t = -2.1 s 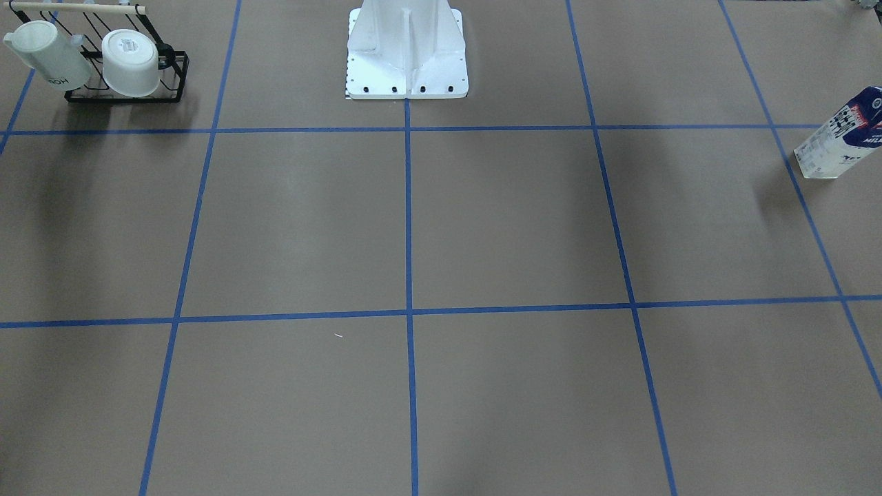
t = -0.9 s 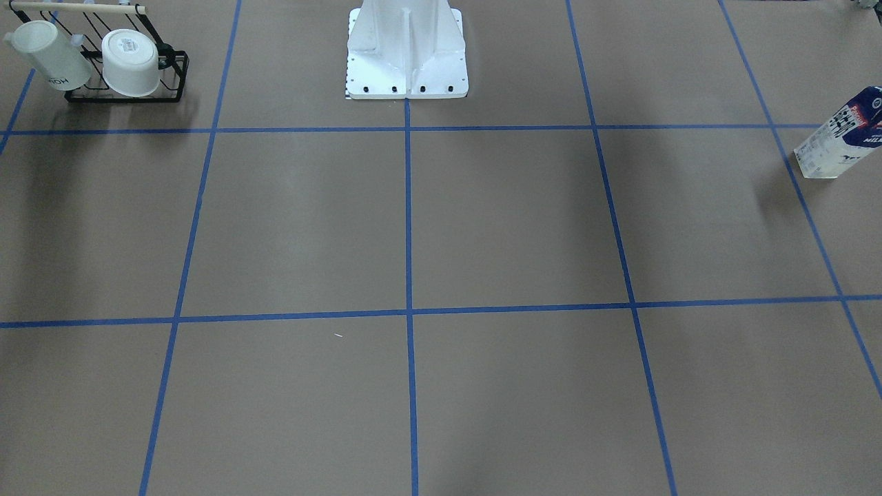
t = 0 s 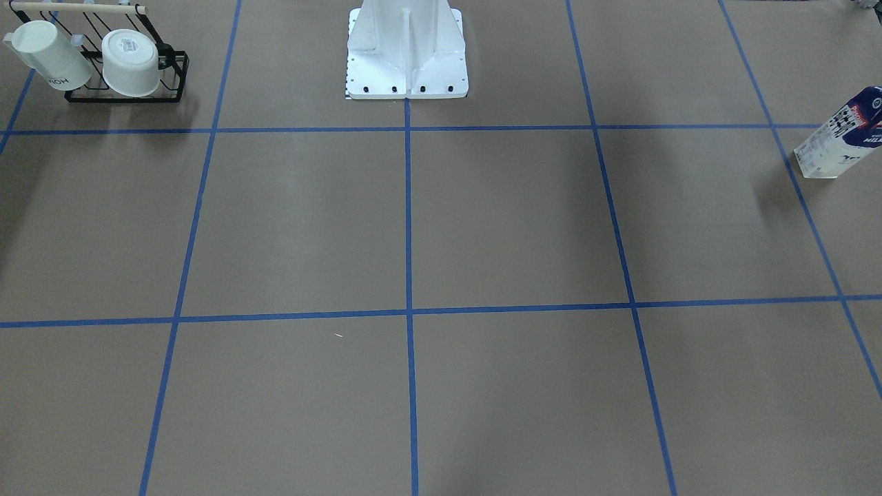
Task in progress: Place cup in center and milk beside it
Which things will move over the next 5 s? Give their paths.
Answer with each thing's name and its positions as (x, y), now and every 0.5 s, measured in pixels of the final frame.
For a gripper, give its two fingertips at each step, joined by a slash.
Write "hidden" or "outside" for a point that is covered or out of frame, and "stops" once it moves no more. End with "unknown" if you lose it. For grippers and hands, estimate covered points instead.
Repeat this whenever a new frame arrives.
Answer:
white mug with dark interior: hidden hidden hidden hidden hidden hidden (302, 241) (400, 272) (413, 278) stops
robot's right gripper: outside outside outside outside outside (12, 215)/(9, 215) (310, 226)/(308, 225) (388, 259)/(386, 257) (407, 270)/(382, 257) (412, 274)/(369, 251) (408, 274)/(366, 252)

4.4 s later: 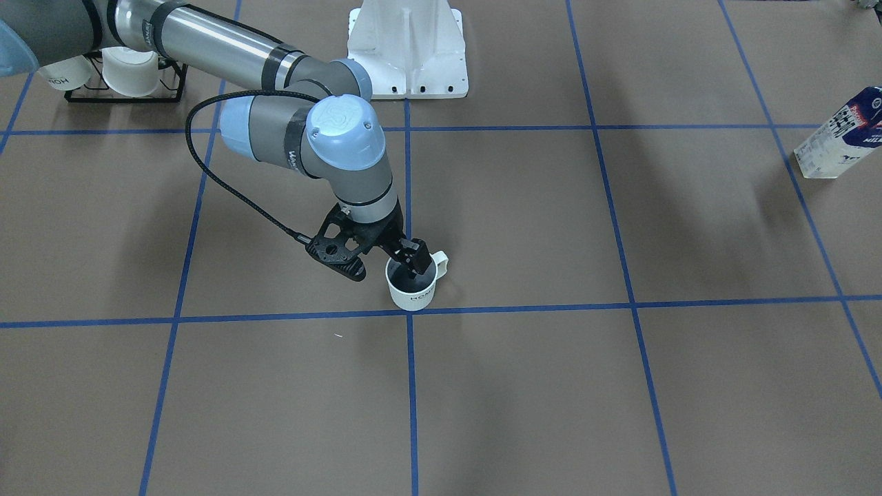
blue and white milk carton: (842, 135) (842, 135) (842, 135) (842, 135) (842, 135) (788, 186) (734, 236) (674, 284) (581, 311) (488, 339) (470, 327)
robot's left gripper: outside outside outside/(879, 114) outside/(871, 117) outside/(867, 121) outside/(871, 127) outside (693, 256)/(666, 259) (523, 314)/(495, 318) (494, 312)/(467, 317) (487, 280)/(460, 285)
robot's right gripper: (412, 274)/(369, 251) (409, 274)/(366, 252) (407, 274)/(364, 251) (404, 272)/(362, 251) (400, 272)/(357, 250) (346, 276)/(302, 253) (244, 274)/(201, 251) (142, 277)/(95, 260) (78, 274)/(29, 261) (66, 272)/(17, 260) (66, 272)/(17, 260)

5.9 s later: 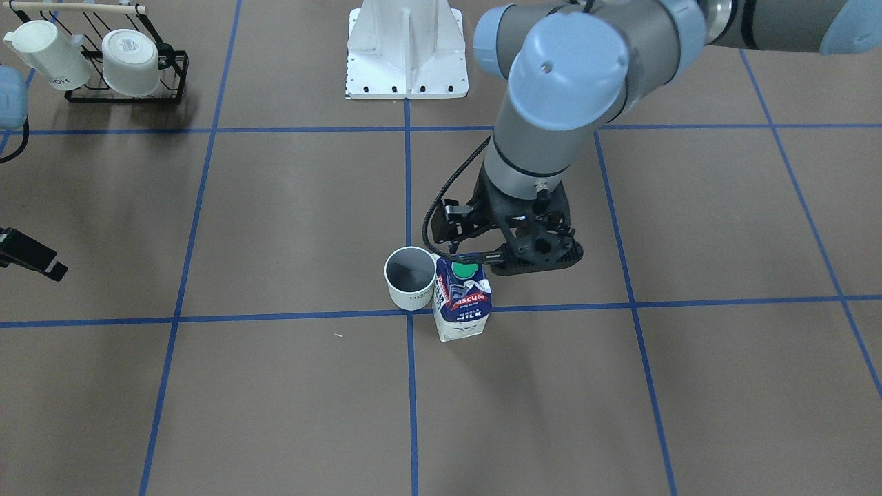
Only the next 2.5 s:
robot's left gripper: (512, 248)/(452, 254) (701, 221)/(635, 218) outside/(833, 212) outside outside outside
robot's right gripper: (61, 274)/(11, 262) outside outside outside outside outside

